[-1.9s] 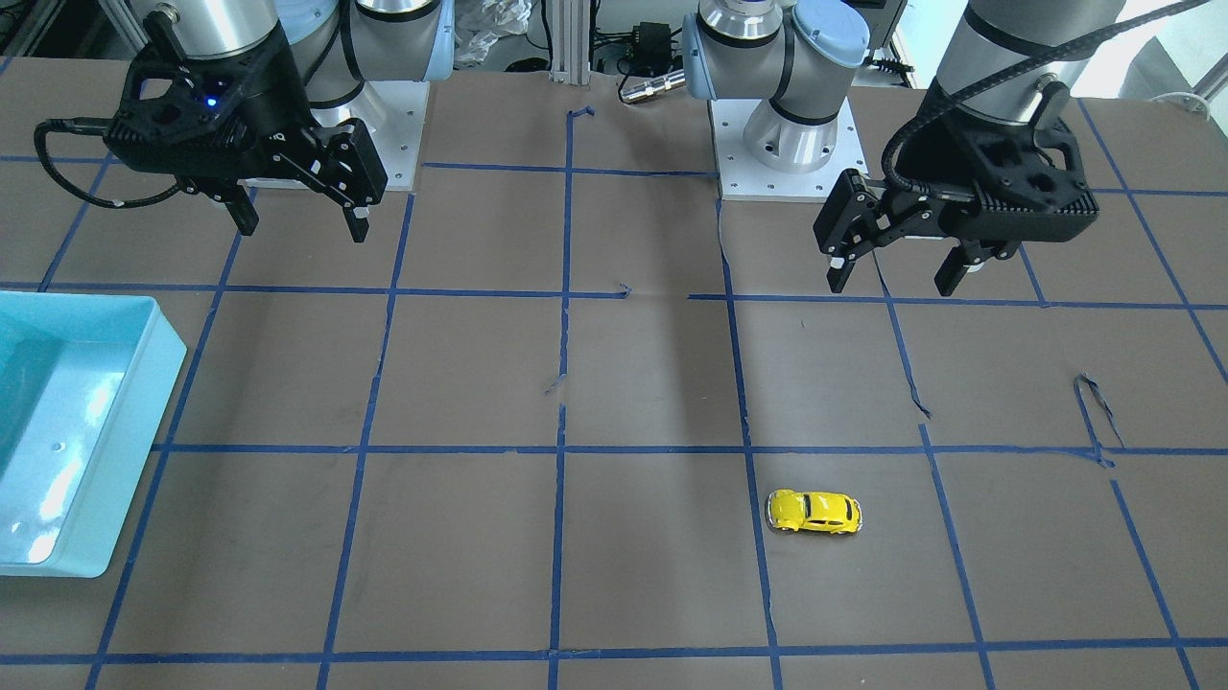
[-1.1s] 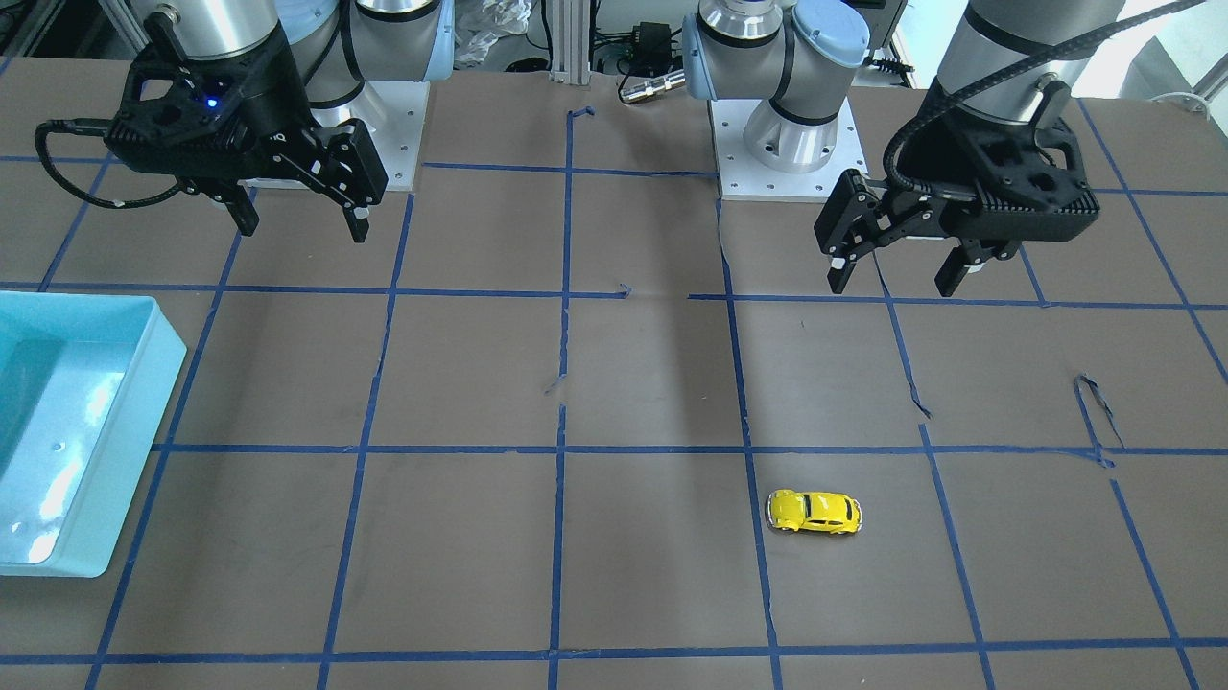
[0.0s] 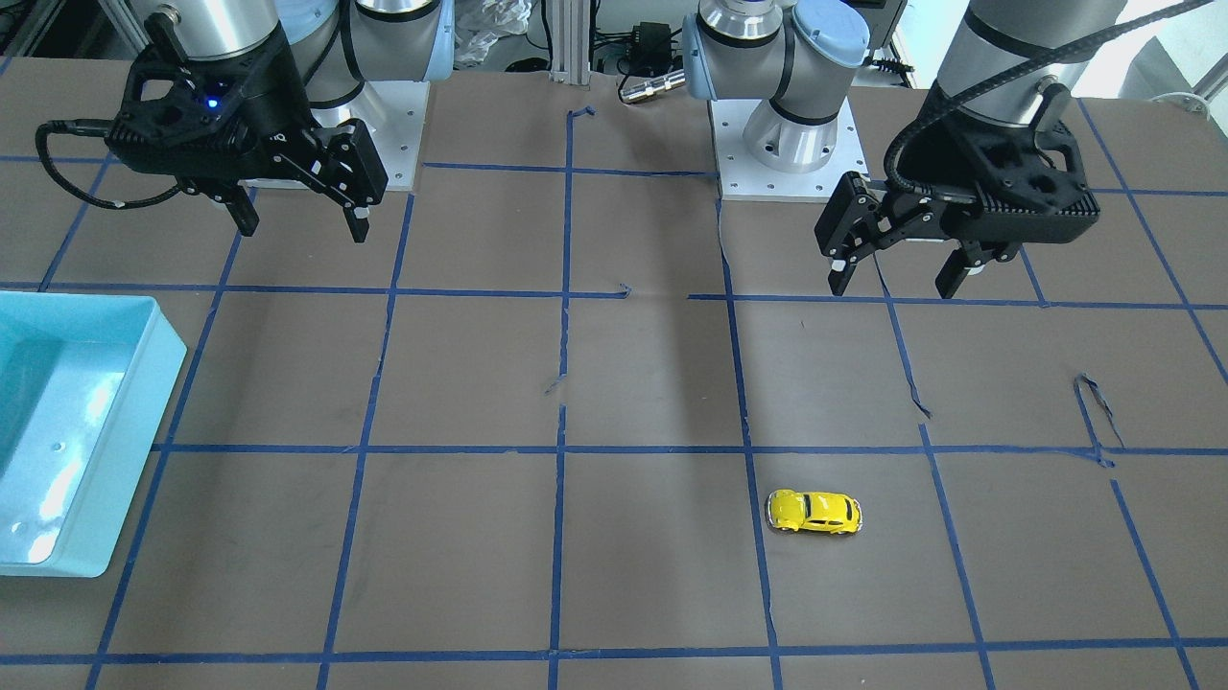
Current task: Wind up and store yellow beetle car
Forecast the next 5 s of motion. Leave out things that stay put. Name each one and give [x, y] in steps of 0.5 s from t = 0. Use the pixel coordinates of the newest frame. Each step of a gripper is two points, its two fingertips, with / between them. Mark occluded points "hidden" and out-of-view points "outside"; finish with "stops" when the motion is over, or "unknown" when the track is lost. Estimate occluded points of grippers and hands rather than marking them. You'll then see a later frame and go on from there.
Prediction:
robot's left gripper: [935, 292]/[837, 290] [935, 293]/[838, 291] [932, 314]/[834, 302] [909, 379]/[818, 351] [875, 456]/[803, 403] [845, 513]/[810, 443] [821, 539]/[804, 469] [812, 546]/[798, 482] [814, 545]/[801, 482] [825, 541]/[813, 487] [823, 531]/[815, 498]

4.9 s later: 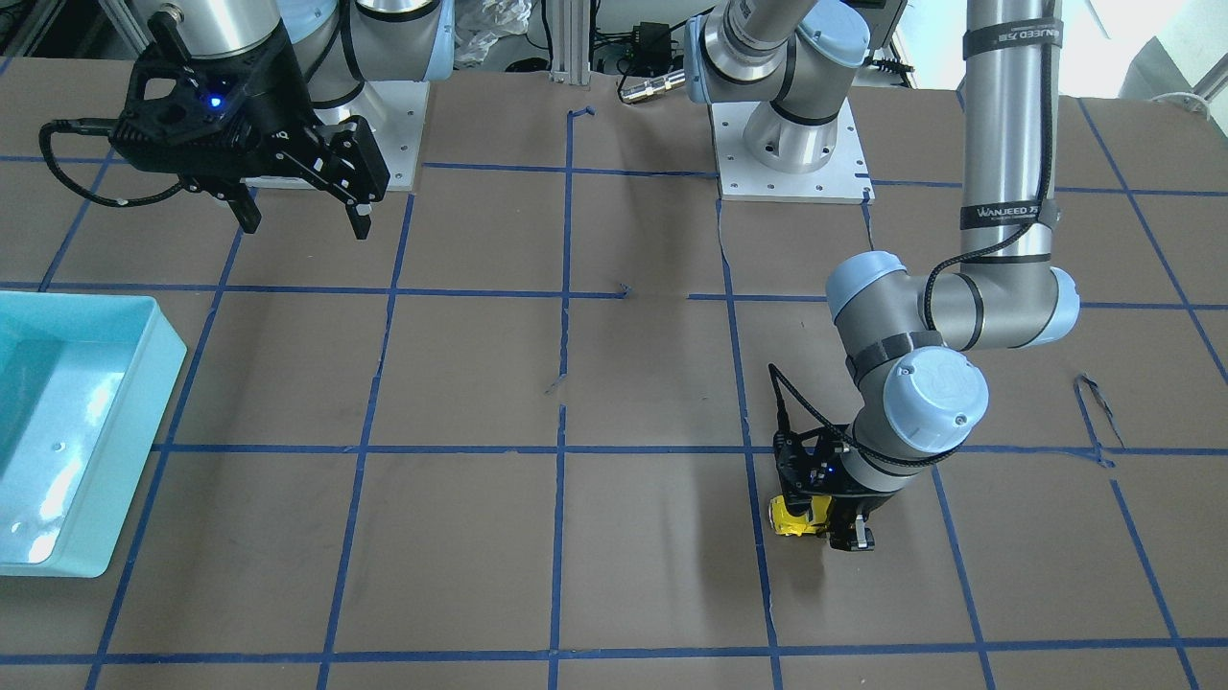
yellow beetle toy car: [816, 514] [828, 514] [846, 512] [879, 507] [881, 504] [858, 503] [790, 503] [614, 506] [593, 506] [574, 506] [574, 506]
robot's left gripper: [823, 532]/[814, 497] [826, 531]/[818, 497] [851, 531]/[844, 498] [886, 526]/[878, 493] [913, 519]/[903, 486] [928, 532]/[907, 469] [926, 534]/[902, 467] [915, 535]/[889, 467] [897, 527]/[870, 459] [855, 504]/[818, 435] [834, 402]/[761, 348]

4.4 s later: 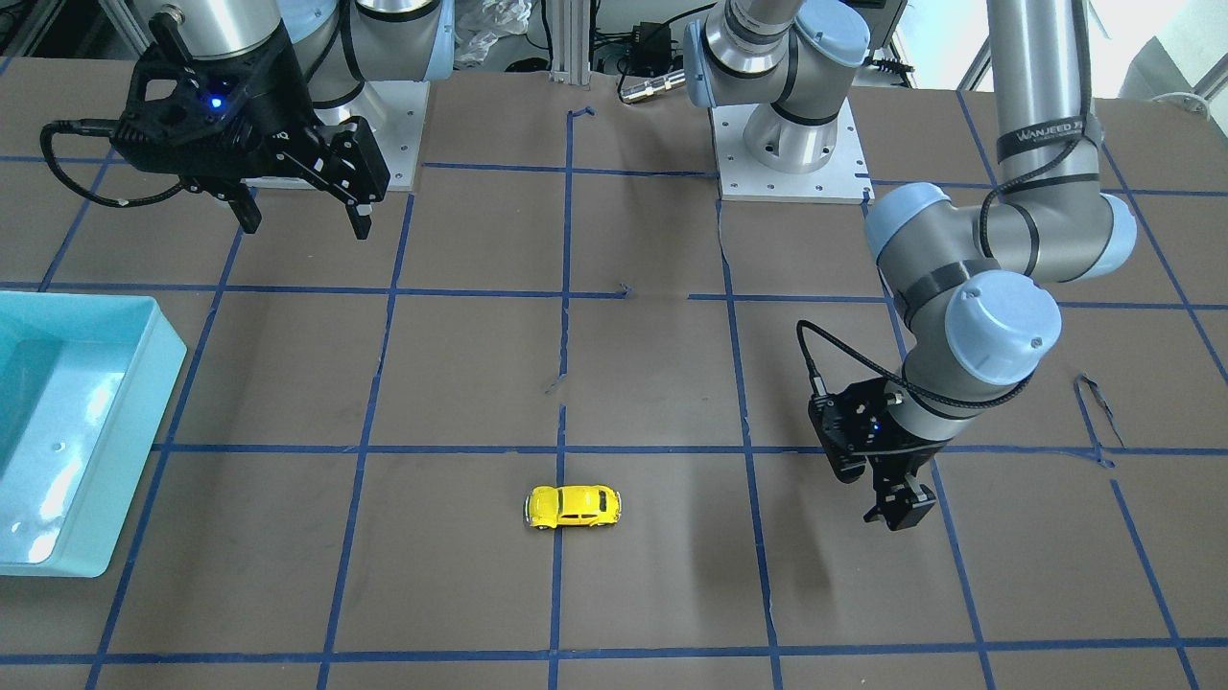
robot's left gripper: [861, 508]/[826, 440] [831, 415]/[762, 358] [870, 295]/[773, 272] [886, 266]/[788, 257] [897, 265]/[799, 259] stops
robot's right gripper: [361, 232]/[260, 226] [366, 243]/[266, 238] [393, 294]/[299, 291] [460, 347]/[370, 357] [562, 378]/[484, 411] [643, 381]/[589, 436] [594, 398]/[584, 465] [559, 439]/[572, 506] [561, 451]/[575, 520] [565, 455]/[576, 518] [574, 462]/[584, 519]

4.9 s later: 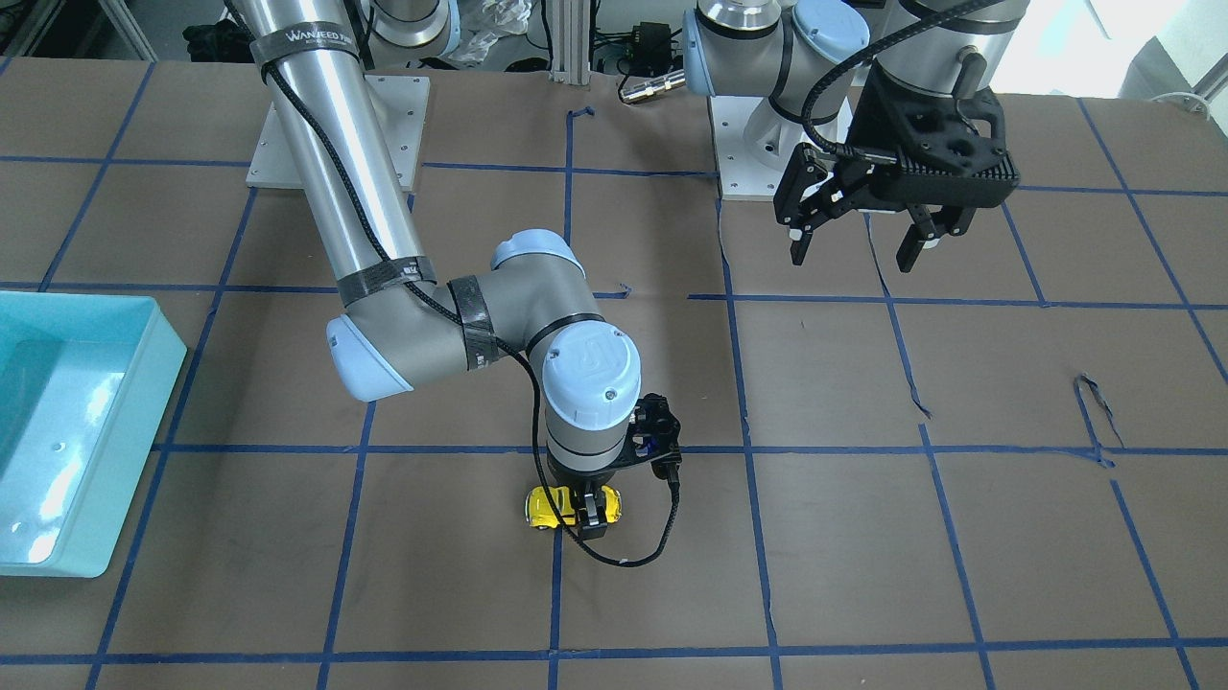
yellow beetle toy car: [574, 506] [540, 506] [506, 506] [449, 502] [243, 471] [36, 440] [19, 432] [40, 429] [52, 431] stops
robot's right gripper: [573, 461]/[583, 520] [575, 475]/[581, 509] [569, 477]/[574, 509] [457, 478]/[454, 513] [203, 443]/[184, 481] [4, 415]/outside [3, 406]/outside [44, 411]/[32, 442] [44, 399]/[24, 450] outside outside

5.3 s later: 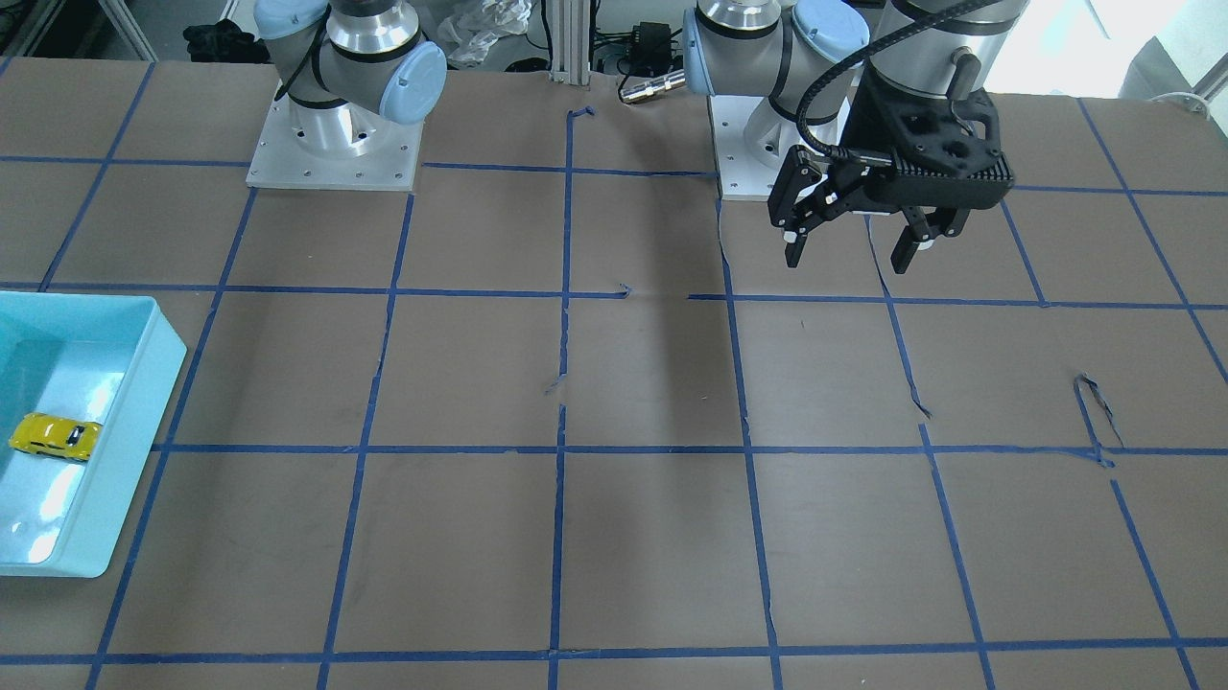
robot's right gripper: outside outside [92, 222]/outside [287, 226]/[184, 274] [359, 222]/[248, 251] [370, 229]/[257, 245] [343, 220]/[225, 230] [337, 234]/[219, 240] [318, 250]/[198, 246] [333, 245]/[220, 235] [340, 248]/[229, 238]

